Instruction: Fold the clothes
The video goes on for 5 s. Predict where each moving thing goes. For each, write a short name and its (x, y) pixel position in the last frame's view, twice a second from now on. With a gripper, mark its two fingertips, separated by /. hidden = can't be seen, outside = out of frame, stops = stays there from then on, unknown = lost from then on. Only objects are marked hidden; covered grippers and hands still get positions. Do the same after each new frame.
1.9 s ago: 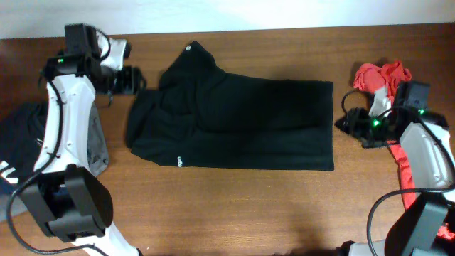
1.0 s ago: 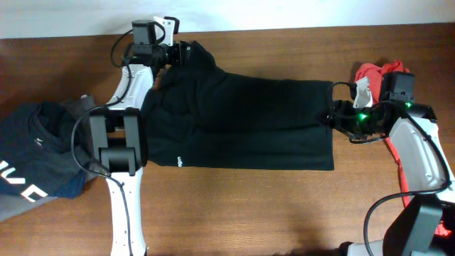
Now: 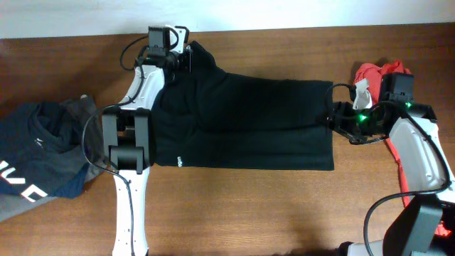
black T-shirt: (227, 119) (227, 119) (227, 119) (227, 119) (227, 119) (229, 121) (230, 123) (231, 126) stops
robot's left gripper: (190, 55)/(190, 55) (183, 35)/(190, 36) (183, 51)/(197, 53) (184, 45)/(198, 47) (191, 50)/(191, 50) (189, 51)/(189, 51) (179, 62)/(179, 62) (170, 85)/(174, 85) (168, 104)/(174, 104) (155, 91)/(170, 92) (154, 91)/(169, 92)
robot's right gripper: (317, 118)/(330, 126) (317, 119)/(330, 126) (317, 120)/(330, 127) (317, 122)/(330, 129) (317, 123)/(330, 130) (317, 123)/(330, 130) (317, 122)/(330, 130) (317, 122)/(330, 130) (318, 117)/(332, 123) (323, 83)/(340, 88) (314, 84)/(328, 91)

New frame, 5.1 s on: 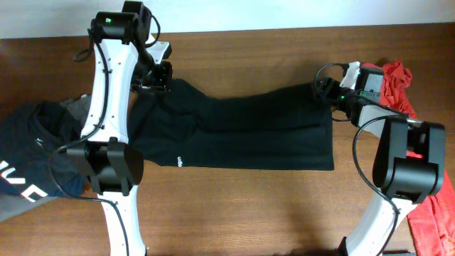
black T-shirt: (231, 128) (231, 128) (231, 128) (229, 129) (226, 131) (224, 132) (222, 133) (222, 134) (222, 135) (224, 136) (226, 137)
robot's left gripper: (154, 91)/(169, 92) (154, 92)/(169, 93) (148, 90)/(163, 91) (132, 86)/(152, 85) (131, 81)/(156, 80) (155, 74)/(176, 79) (168, 83)/(171, 84) (162, 93)/(162, 93) (152, 105)/(152, 105) (140, 107)/(155, 110) (151, 93)/(172, 98)
robot's right gripper: (312, 83)/(327, 90) (311, 84)/(322, 89) (316, 93)/(316, 93) (328, 105)/(328, 105) (335, 126)/(335, 126) (335, 125)/(336, 125) (335, 125)/(336, 125) (335, 125)/(336, 125) (335, 126)/(336, 126) (332, 130)/(340, 132) (329, 128)/(344, 131)

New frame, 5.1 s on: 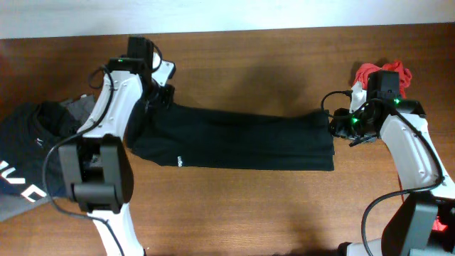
robot's left gripper: (158, 100)/(170, 103) (162, 122)/(162, 122) (149, 129)/(165, 131) (152, 101)/(175, 106) (168, 133)/(168, 133) (166, 145)/(166, 145) (162, 126)/(175, 128) (170, 144)/(170, 144) (175, 145)/(175, 145) (156, 135)/(176, 136) (149, 120)/(167, 120)

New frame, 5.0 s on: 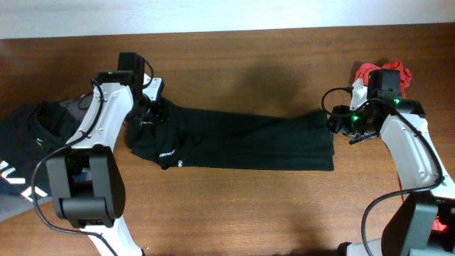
black T-shirt: (227, 138) (227, 138) (227, 138) (225, 137) (226, 136) (229, 133) (231, 131) (235, 132) (242, 137) stops
robot's left gripper: (149, 120)/(167, 120) (156, 116)/(166, 116) (163, 112)/(163, 112) (161, 104)/(161, 104) (150, 97)/(150, 97) (149, 93)/(149, 93) (155, 96)/(165, 95) (197, 106)/(197, 106) (207, 132)/(207, 132) (203, 129)/(203, 129) (204, 146)/(204, 146)
robot's right gripper: (328, 124)/(346, 127) (328, 123)/(346, 127) (328, 115)/(343, 120) (319, 129)/(326, 132) (335, 132)/(336, 132) (338, 130)/(338, 130) (334, 128)/(345, 134) stops

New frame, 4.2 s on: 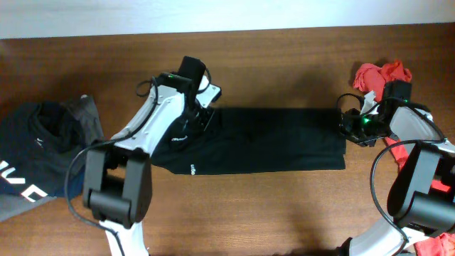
black T-shirt: (244, 140) (243, 140) (243, 140) (242, 140) (234, 138) (226, 136) (223, 135) (219, 135) (229, 132) (237, 131) (239, 130)
robot's left gripper: (203, 123)/(203, 123) (207, 141)/(207, 141) (192, 133)/(192, 133) (181, 130)/(181, 130) (158, 127)/(158, 127) (154, 127)/(154, 127) (150, 123)/(159, 122) (136, 94)/(151, 93) (132, 91)/(149, 90) stops
robot's right gripper: (333, 128)/(343, 135) (333, 128)/(343, 135) (332, 128)/(343, 135) (332, 129)/(343, 135) (329, 127)/(346, 137) (321, 129)/(338, 136) (305, 136)/(314, 139) (313, 139)/(313, 139) (333, 119)/(333, 120) (321, 118)/(322, 118) (334, 114)/(350, 119)

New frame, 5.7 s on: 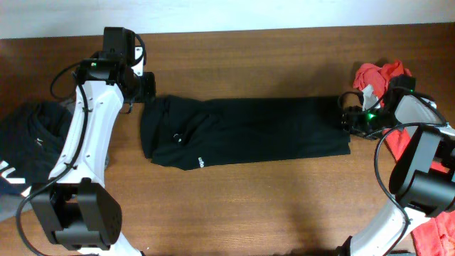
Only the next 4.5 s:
black T-shirt: (241, 130) (241, 130) (240, 130) (233, 129) (218, 131) (214, 132) stops
robot's right gripper: (334, 125)/(349, 131) (329, 126)/(334, 128) (337, 122)/(337, 123) (302, 113)/(302, 113) (251, 118)/(251, 118) (228, 118)/(236, 116) (238, 112)/(241, 112) (233, 132)/(233, 132) (217, 135)/(217, 135) (247, 124)/(247, 124)

